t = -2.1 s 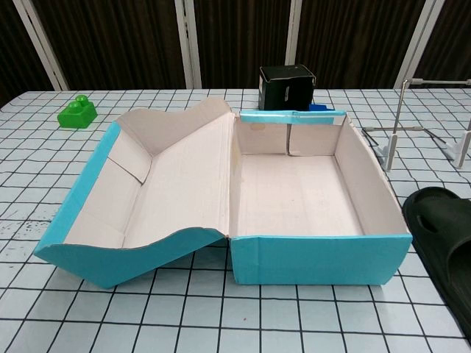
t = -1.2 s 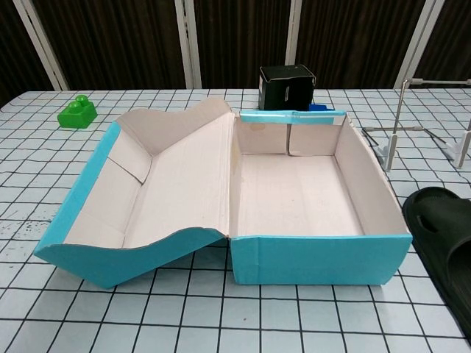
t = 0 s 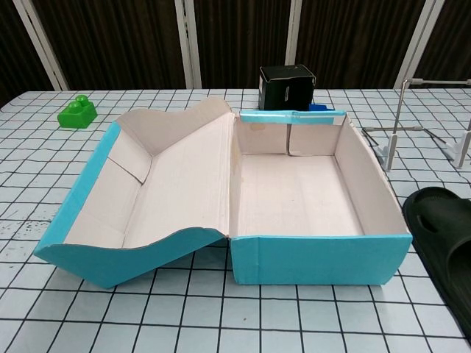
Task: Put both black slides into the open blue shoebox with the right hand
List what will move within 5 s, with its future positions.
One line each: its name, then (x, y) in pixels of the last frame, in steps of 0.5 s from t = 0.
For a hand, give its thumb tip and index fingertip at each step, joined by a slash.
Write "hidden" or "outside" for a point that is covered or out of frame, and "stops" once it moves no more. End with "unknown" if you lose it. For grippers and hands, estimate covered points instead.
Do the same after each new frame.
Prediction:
black slide sandal: (453, 261) (453, 261) (453, 263) (455, 269) (458, 262) (461, 237) (456, 191) (424, 171) (364, 157) (311, 120) (293, 128)
five-fingered robot hand: outside (470, 247)/(419, 183) (467, 249)/(411, 193) (458, 247)/(410, 206) (454, 238)/(413, 207) (455, 216)/(417, 189) (450, 169)/(409, 145) (408, 140)/(370, 116) (342, 120)/(320, 92) (302, 83)/(291, 46) (291, 95)/(286, 49)

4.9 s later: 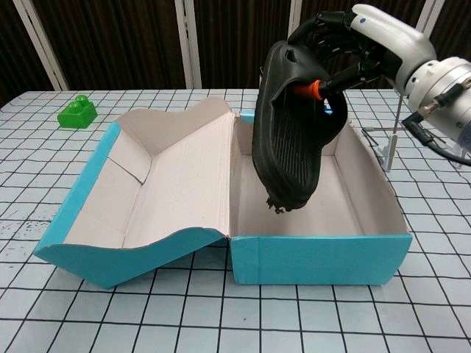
black slide sandal: (296, 124) (283, 146) (278, 159) (276, 183) (277, 203) (279, 210) (277, 194) (284, 190) (293, 197) stops
open blue shoebox: (227, 194) (227, 194) (227, 194) (224, 204) (222, 216) (222, 218) (221, 199) (226, 189) stops
five-fingered robot hand: (294, 90)/(288, 44) (281, 113)/(277, 67) (276, 133)/(270, 88) (269, 160)/(260, 116) (266, 177)/(255, 137) (269, 184)/(259, 148) (270, 170)/(269, 137) (284, 167)/(286, 138) (285, 180)/(283, 149) (281, 179)/(275, 136) (296, 158)/(287, 111)

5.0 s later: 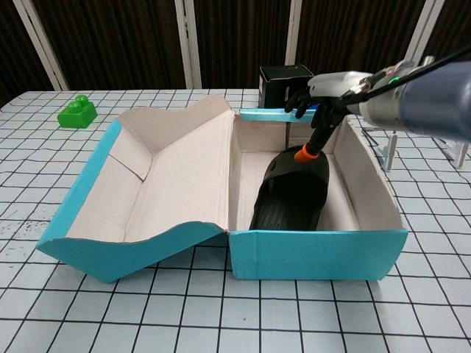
five-fingered robot hand: (296, 158)/(287, 111) (438, 84)/(422, 35) outside outside outside outside outside outside outside outside outside

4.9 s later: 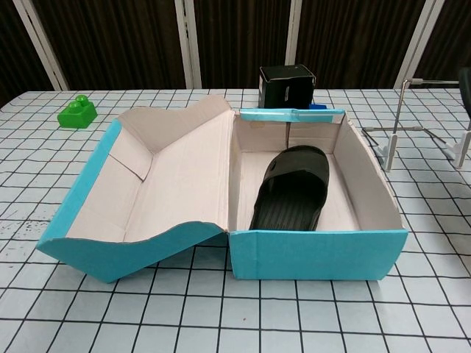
black slide sandal: (291, 196) (291, 196) (291, 196) (291, 196) (291, 195) (292, 194) (293, 194) (295, 194) (297, 194) (299, 192) (299, 190)
black slide sandal: (468, 99) (401, 132) (325, 138) (310, 143) (312, 153) (316, 160) (321, 163) (323, 165) (324, 165) (326, 162) (327, 157)
open blue shoebox: (226, 190) (226, 190) (226, 190) (226, 190) (227, 188) (229, 187) (232, 187) (234, 187) (237, 187) (239, 185) (240, 183)
five-fingered robot hand: outside (400, 138)/(375, 92) (345, 124)/(330, 88) (324, 131)/(318, 103) (325, 146)/(323, 115) (330, 162)/(327, 127) (337, 171)/(334, 133) (338, 175)/(336, 136) (339, 183)/(336, 140) (341, 193)/(338, 146) (342, 195)/(339, 148)

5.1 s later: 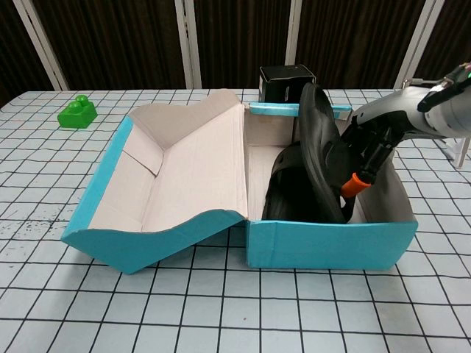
black slide sandal: (327, 157) (325, 143) (329, 122) (340, 145) (345, 163) (347, 171) (347, 172) (338, 171) (334, 163) stops
open blue shoebox: (241, 182) (239, 178) (239, 178) (240, 178) (245, 181) (251, 185) (252, 188) (246, 190) (238, 187) stops
five-fingered robot hand: (342, 193)/(339, 147) (340, 168)/(339, 118) (344, 142)/(347, 94) (358, 165)/(354, 119) (365, 188)/(357, 139) (370, 203)/(357, 151) (371, 213)/(353, 160) (359, 210)/(341, 154) (352, 192)/(337, 134) (359, 159)/(339, 116) (340, 109)/(329, 104)

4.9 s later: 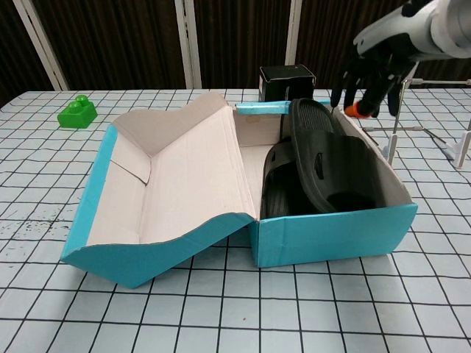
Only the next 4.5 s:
black slide sandal: (334, 162) (334, 162) (334, 163) (331, 169) (332, 171) (337, 176) (333, 173) stops
five-fingered robot hand: (345, 112)/(333, 105) (318, 100)/(311, 99) (314, 129)/(312, 115) (305, 145)/(303, 130) (304, 146)/(302, 130) (311, 151)/(306, 135) (308, 133)/(298, 121) (308, 90)/(293, 93) (411, 74)/(390, 74) outside

